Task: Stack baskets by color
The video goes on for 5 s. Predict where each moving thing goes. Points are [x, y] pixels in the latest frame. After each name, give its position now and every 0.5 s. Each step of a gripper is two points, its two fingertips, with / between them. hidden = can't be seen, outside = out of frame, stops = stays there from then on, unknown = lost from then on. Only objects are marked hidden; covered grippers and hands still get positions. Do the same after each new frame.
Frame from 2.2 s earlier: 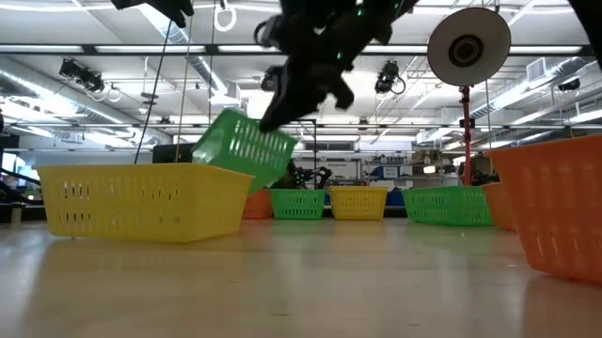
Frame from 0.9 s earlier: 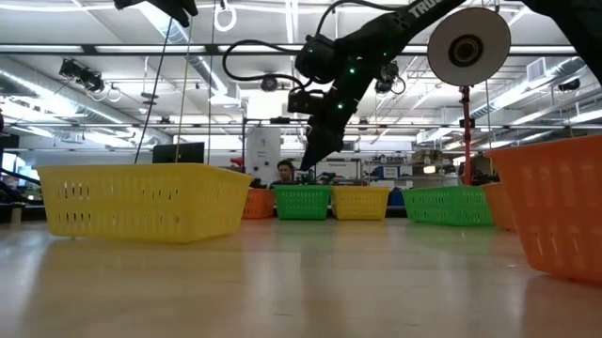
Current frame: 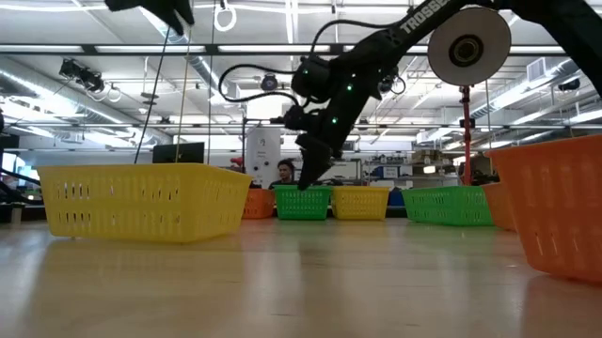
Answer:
orange plastic basket: [588, 209] [588, 209] [588, 209] [588, 209] [588, 209] [588, 209] [588, 209] [562, 209] [456, 206] [372, 205] [356, 205]
robot's left gripper: [183, 35]/[192, 28] [171, 122]/[182, 120] [189, 184]/[199, 182] [209, 202]/[218, 200] [204, 178]/[211, 176] [204, 136]/[209, 132] [211, 124]/[215, 119] [213, 115]/[215, 109] [215, 110]/[218, 102] [208, 102]/[210, 91] [276, 44]/[278, 25]
robot's right gripper: [298, 188]/[299, 188] [296, 157]/[297, 158] [334, 165]/[334, 165] [330, 117]/[330, 117] [342, 52]/[342, 52] outside outside outside [538, 182]/[525, 182] [353, 178]/[347, 181] [394, 42]/[384, 58]

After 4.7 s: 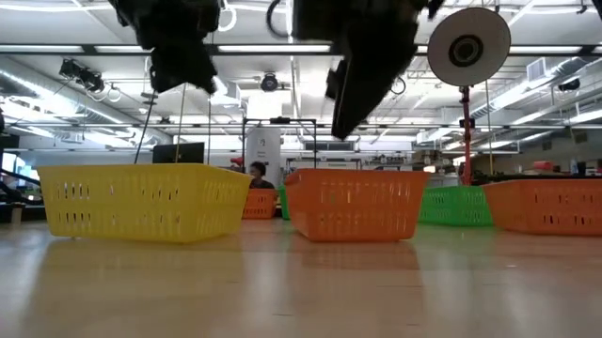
orange plastic basket: [356, 205] [356, 205] [356, 205] [341, 191] [317, 168] [266, 139] [248, 159] [248, 173] [248, 181] [248, 189] [248, 193]
robot's left gripper: [213, 88]/[215, 75] [319, 55]/[324, 35] [361, 141]/[376, 128] [356, 193]/[373, 190] [336, 180]/[337, 180] [263, 122]/[263, 122] [244, 159]/[244, 159] [251, 172]/[251, 172] [254, 178]/[254, 179] [254, 176]/[252, 178] [220, 170]/[222, 171]
robot's right gripper: [347, 125]/[340, 139] [463, 35]/[450, 51] [575, 13]/[554, 37] outside/[577, 25] [558, 8]/[546, 32] [451, 25]/[456, 43] [373, 34]/[381, 49] [363, 42]/[369, 55] [361, 42]/[367, 55] [362, 40]/[367, 54] [367, 43]/[373, 57]

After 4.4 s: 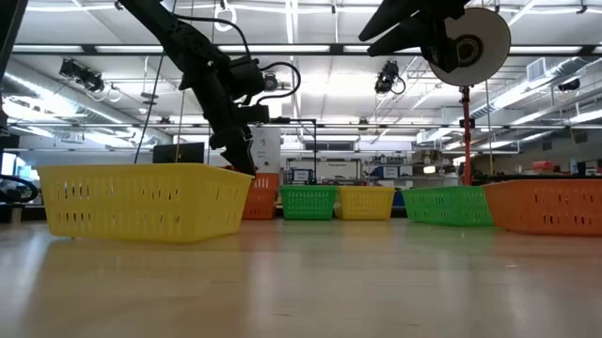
orange plastic basket: [248, 188] [248, 192] [248, 196] stops
orange plastic basket: [557, 207] [557, 207] [557, 207] [557, 207] [557, 207] [547, 205] [432, 191] [333, 188] [290, 199] [273, 204] [273, 204]
yellow plastic basket: [145, 202] [145, 202] [145, 202] [145, 202] [145, 202] [145, 202] [145, 202] [133, 202] [114, 202] [106, 202] [106, 202]
robot's left gripper: [255, 178]/[253, 179] [231, 163]/[232, 164] [223, 182]/[223, 183] [234, 163]/[234, 163] [237, 114]/[238, 114] [250, 100]/[250, 100] [228, 103]/[228, 102] [214, 74]/[214, 74] [206, 68]/[206, 67] [255, 76]/[256, 74] [279, 147]/[275, 139]
robot's right gripper: [362, 40]/[367, 54] [364, 40]/[369, 54] [402, 33]/[407, 46] [423, 43]/[426, 49] [511, 154]/[527, 158] [487, 198]/[513, 200] [409, 167]/[413, 169] [281, 190]/[282, 191] [276, 173]/[279, 176] [361, 80]/[362, 87] [410, 58]/[411, 65]

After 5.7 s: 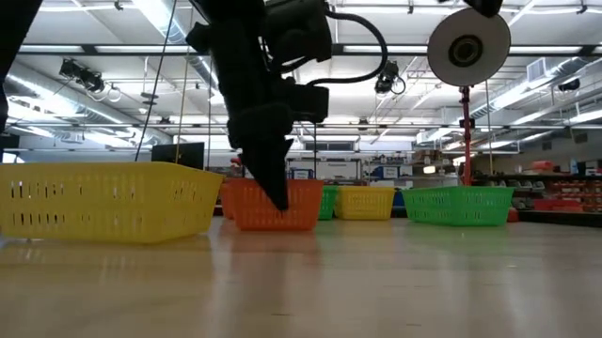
orange plastic basket: [276, 205] [254, 141] [251, 154] [249, 168] [250, 171] [251, 172] [251, 175] [250, 179] [249, 196] [249, 196] [255, 196]
robot's left gripper: [282, 208]/[283, 209] [257, 136]/[256, 136] [255, 146]/[255, 146] [252, 170]/[251, 170] [248, 165]/[247, 164] [262, 163]/[263, 163] [264, 162]/[264, 163] [225, 153]/[229, 153] [223, 167]/[224, 167] [215, 191]/[215, 190] [230, 181]/[231, 181]
robot's right gripper: outside/[434, 1] outside outside outside outside outside outside outside outside outside outside

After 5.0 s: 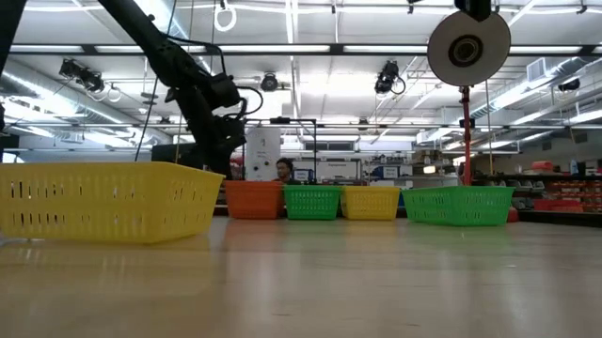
green plastic basket: [457, 206] [457, 206] [452, 201] [425, 180] [315, 129] [318, 178] [318, 194] [318, 196] stops
robot's left gripper: [230, 181]/[231, 181] [227, 127]/[228, 127] [252, 82]/[252, 82] [235, 66]/[235, 66] [210, 39]/[211, 38] [207, 37]/[208, 37] [207, 37]/[207, 37] [207, 38]/[207, 38] [205, 39]/[205, 39] [200, 41]/[201, 40] [209, 34]/[209, 34]
robot's right gripper: outside [459, 115]/[456, 117] [487, 193]/[474, 191] [439, 172]/[439, 172] [313, 116]/[313, 116] [313, 175]/[313, 175] [306, 156]/[307, 156] [304, 178]/[304, 178] [295, 179]/[295, 179] [288, 161]/[288, 161] outside

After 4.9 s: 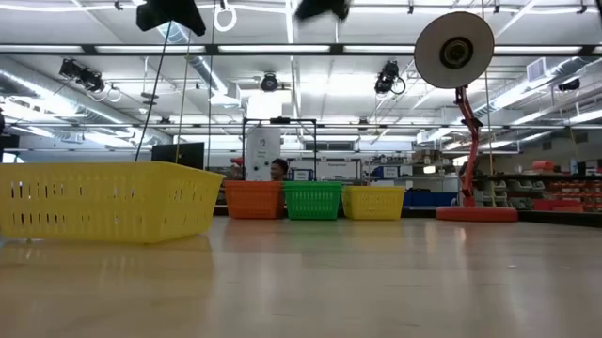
yellow plastic basket: [106, 202] [106, 202] [106, 202] [262, 186] [360, 194] [371, 199] [367, 202] [364, 200] [363, 168] [366, 155] [371, 169]
robot's left gripper: [202, 31]/[202, 31] [192, 85]/[197, 81] [183, 175]/[229, 163] [310, 170]/[312, 169] [409, 188]/[411, 187] [366, 120]/[373, 103] [243, 85]/[244, 74] [171, 98]/[172, 87] stops
robot's right gripper: [295, 28]/[295, 28] outside outside outside [465, 10]/[465, 10] [472, 80]/[468, 85] [366, 134]/[366, 146] [365, 204]/[364, 204] [355, 131]/[355, 130] [369, 154]/[369, 154] [377, 173]/[377, 173]

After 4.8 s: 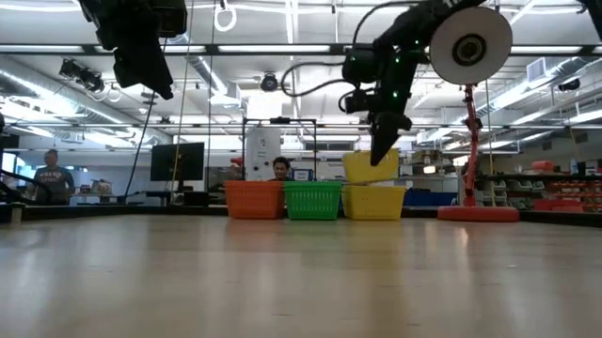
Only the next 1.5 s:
yellow plastic basket: [371, 166] [373, 174] [375, 182] [377, 191]
robot's right gripper: [372, 165]/[372, 165] [374, 178]/[374, 178] [377, 182]/[376, 181] [372, 171]/[370, 170]

